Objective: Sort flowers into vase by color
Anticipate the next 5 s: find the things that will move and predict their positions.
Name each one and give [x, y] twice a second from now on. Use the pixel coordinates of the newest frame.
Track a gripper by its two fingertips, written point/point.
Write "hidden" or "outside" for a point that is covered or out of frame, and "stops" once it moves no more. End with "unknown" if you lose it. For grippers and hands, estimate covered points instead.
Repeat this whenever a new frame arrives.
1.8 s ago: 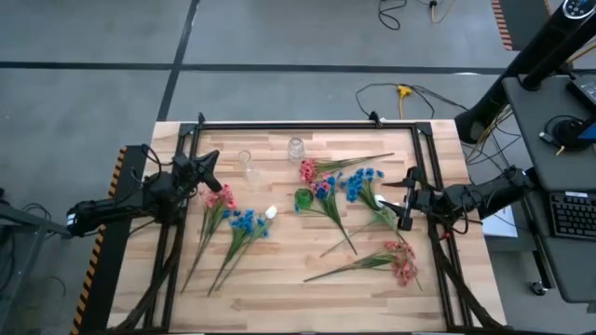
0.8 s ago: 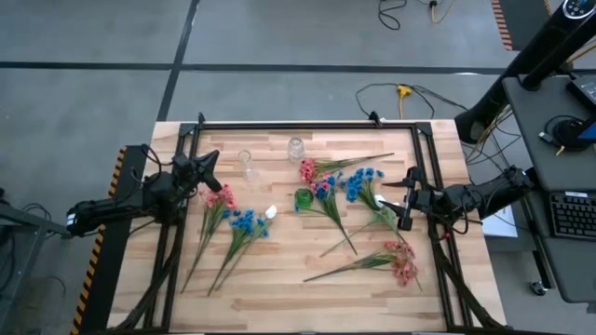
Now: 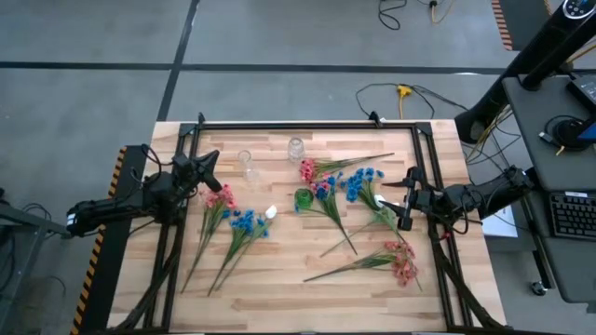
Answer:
pink flower bunch: [210, 226] [210, 226] [210, 226] [210, 226] [210, 226] [210, 226] [211, 226] [212, 226] [211, 226] [212, 224] [227, 202]
robot's left gripper: [219, 152]/[219, 152] [218, 152]/[218, 152] [230, 165]/[230, 165] [237, 180]/[237, 180] [218, 225]/[218, 225] [204, 229]/[208, 231] [199, 228]/[213, 236] [199, 228]/[211, 234] [206, 231]/[213, 235] [210, 230]/[210, 231] [224, 211]/[224, 211]
robot's right gripper: [376, 203]/[378, 188] [378, 199]/[380, 186] [380, 191]/[381, 180] [375, 192]/[377, 183] [372, 194]/[374, 184] [369, 200]/[370, 190] [369, 203]/[370, 192] [369, 204]/[370, 193] [369, 204]/[370, 193] stops

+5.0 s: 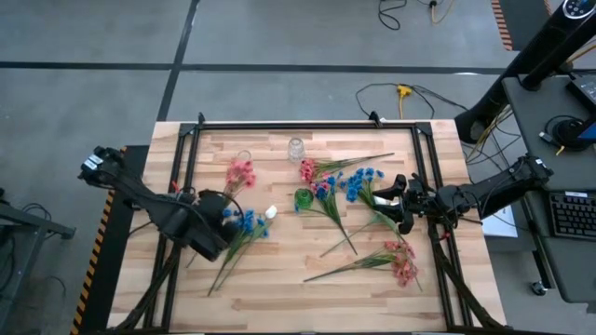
pink flower bunch: [227, 202] [239, 169] [222, 131] [217, 113] [225, 114] [228, 118] [232, 121] [230, 130] [229, 138] [227, 146] [224, 148]
robot's left gripper: [224, 211]/[224, 211] [260, 186]/[260, 186] [237, 138]/[237, 138] [238, 127]/[238, 127] [239, 130]/[239, 130] [241, 132]/[241, 132] [244, 134]/[245, 135] [242, 136]/[245, 138] [237, 139]/[247, 148] [226, 144]/[238, 155] [218, 145]/[228, 158]

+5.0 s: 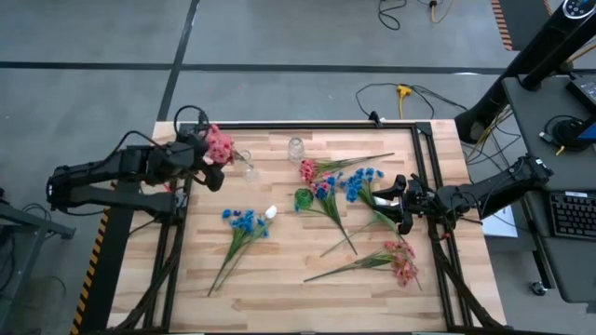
pink flower bunch: [224, 148] [224, 148] [225, 152] [225, 159] stops
robot's left gripper: [218, 145]/[229, 158] [210, 142]/[220, 156] [203, 132]/[213, 150] [217, 113]/[228, 131] [236, 119]/[250, 138] [241, 148]/[253, 170] [253, 212]/[258, 238] [245, 254]/[242, 277] [227, 234]/[230, 254] [236, 239]/[238, 259] [239, 231]/[242, 251]
robot's right gripper: [369, 209]/[369, 198] [369, 209]/[369, 198] [369, 209]/[369, 198] [369, 209]/[369, 197] [369, 208]/[369, 197] [363, 197]/[366, 185] [373, 201]/[382, 192] [376, 224]/[386, 217] [389, 232]/[400, 225] [391, 229]/[399, 224] [392, 226]/[392, 226]

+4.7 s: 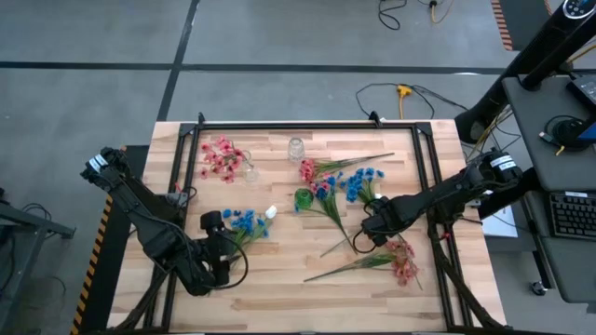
white tulip: [394, 233] [396, 229] [380, 209] [356, 189] [328, 174] [318, 166] stops
robot's left gripper: [238, 234]/[241, 254] [240, 230]/[243, 250] [244, 228]/[248, 248] [252, 228]/[256, 249] [251, 223]/[257, 243] stops
robot's right gripper: [392, 227]/[395, 225] [398, 221]/[398, 221] [393, 206]/[393, 206] [339, 184]/[339, 184] [320, 176]/[320, 176] [312, 162]/[312, 162] stops

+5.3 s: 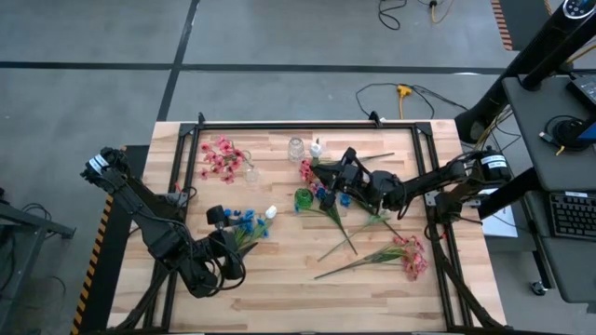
white tulip: [313, 167] [317, 179] [322, 183] [327, 181] [329, 182] stops
robot's left gripper: [251, 221]/[257, 241] [251, 221]/[257, 241] [251, 227]/[256, 247] [250, 229]/[256, 249] [249, 231]/[254, 251] [247, 232]/[251, 252] [236, 240]/[241, 258] [226, 242]/[234, 257] [225, 247]/[234, 260] [226, 253]/[231, 261] [224, 258]/[224, 259]
robot's right gripper: [309, 165]/[309, 165] [307, 170]/[311, 162] [309, 171]/[315, 160] [317, 172]/[325, 156] [322, 168]/[331, 150] [319, 164]/[328, 146] [326, 150]/[338, 132] stops

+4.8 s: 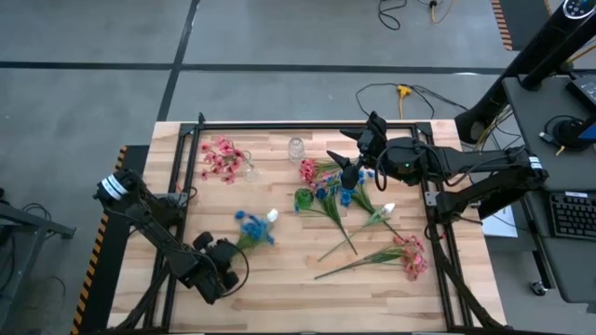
blue flower bunch: [242, 246] [237, 245] [235, 239] [235, 232] [255, 233] [273, 236] [287, 231] [304, 222] [310, 216] [314, 212] [316, 213]
white tulip: [252, 246] [252, 250] [253, 252] [255, 258] stops
robot's left gripper: [226, 258]/[227, 259] [221, 255]/[221, 255] [220, 253]/[220, 254] [215, 245]/[215, 246] [244, 240]/[244, 240] [255, 236]/[256, 237] [289, 252]/[289, 252] [300, 227]/[300, 228] [303, 225]/[303, 226] [311, 218]/[311, 219] [311, 216]/[312, 218]
robot's right gripper: [327, 150]/[339, 132] [327, 151]/[339, 133] [327, 151]/[339, 133] [328, 151]/[339, 132] [331, 162]/[338, 140] [331, 195]/[333, 168] [332, 216]/[332, 188] [325, 238]/[323, 210] [311, 237]/[311, 209] [302, 232]/[302, 208] [301, 222]/[302, 212]

